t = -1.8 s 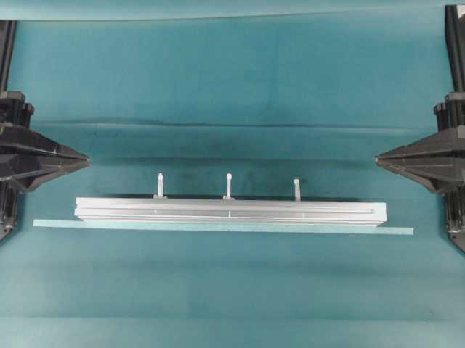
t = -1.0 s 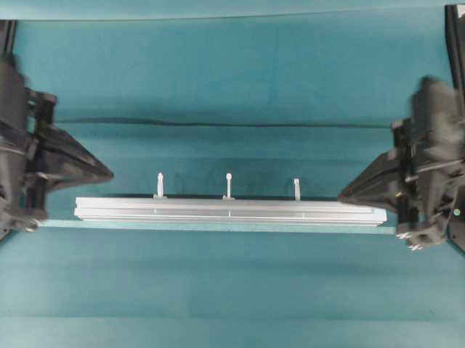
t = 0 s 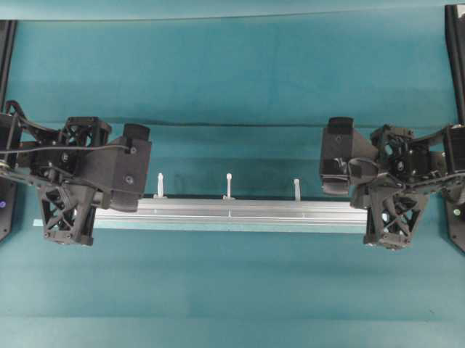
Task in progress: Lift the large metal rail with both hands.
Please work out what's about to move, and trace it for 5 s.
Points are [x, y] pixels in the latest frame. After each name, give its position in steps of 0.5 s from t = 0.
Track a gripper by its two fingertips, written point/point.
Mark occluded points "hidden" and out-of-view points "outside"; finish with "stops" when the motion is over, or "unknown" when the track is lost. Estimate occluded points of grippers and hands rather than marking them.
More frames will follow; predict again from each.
large metal rail: [230, 212] [230, 212] [230, 212] [230, 212] [230, 212] [230, 212] [230, 212] [230, 212] [226, 202] [230, 188] [235, 171]
left gripper: [122, 185]/[122, 190] [126, 172]/[124, 212] [135, 170]/[133, 227] [143, 175]/[141, 228] [152, 181]/[149, 230] [153, 190]/[151, 225] [152, 199]/[150, 219] [152, 199]/[150, 219] [140, 189]/[138, 212] [130, 172]/[128, 199] [119, 152]/[117, 183]
right gripper: [342, 190]/[342, 195] [339, 176]/[337, 215] [335, 170]/[333, 227] [331, 178]/[328, 230] [322, 186]/[320, 234] [318, 194]/[317, 230] [316, 202]/[315, 223] [316, 202]/[315, 223] [324, 192]/[323, 216] [345, 177]/[343, 205] [367, 160]/[366, 192]

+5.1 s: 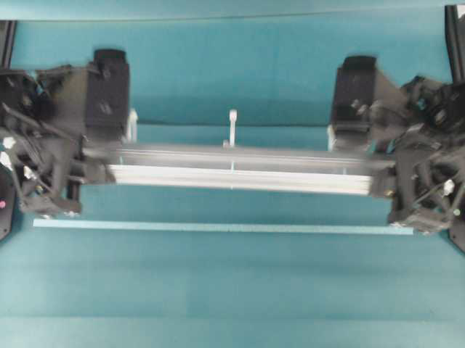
large metal rail: [235, 168] [236, 142] [240, 128] [241, 152] [242, 175] [239, 190] [232, 202] [231, 209] stops
left gripper: [116, 148]/[115, 181] [98, 118]/[98, 158] [93, 99]/[95, 144] [114, 129]/[113, 165] [134, 158]/[132, 185] [149, 177]/[147, 201] [148, 190]/[146, 212] [149, 196]/[148, 218] stops
right gripper: [371, 157]/[368, 190] [394, 128]/[391, 171] [408, 113]/[403, 160] [384, 141]/[381, 178] [361, 165]/[359, 194] [344, 180]/[343, 204] [330, 192]/[328, 215] [324, 200]/[321, 221] [321, 202]/[319, 223] stops

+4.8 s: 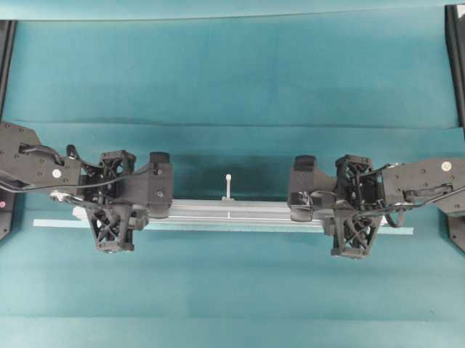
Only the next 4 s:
left gripper: [150, 199]/[148, 220] [150, 199]/[148, 220] [150, 199]/[149, 220] [150, 199]/[149, 220] [150, 198]/[149, 220] [149, 187]/[147, 227] [136, 176]/[133, 228] [118, 172]/[115, 221] [92, 151]/[89, 198]
right gripper: [320, 202]/[318, 223] [320, 202]/[318, 223] [320, 202]/[318, 223] [320, 202]/[318, 223] [321, 202]/[318, 224] [325, 189]/[323, 232] [327, 178]/[325, 230] [341, 164]/[338, 213] [372, 141]/[368, 188]

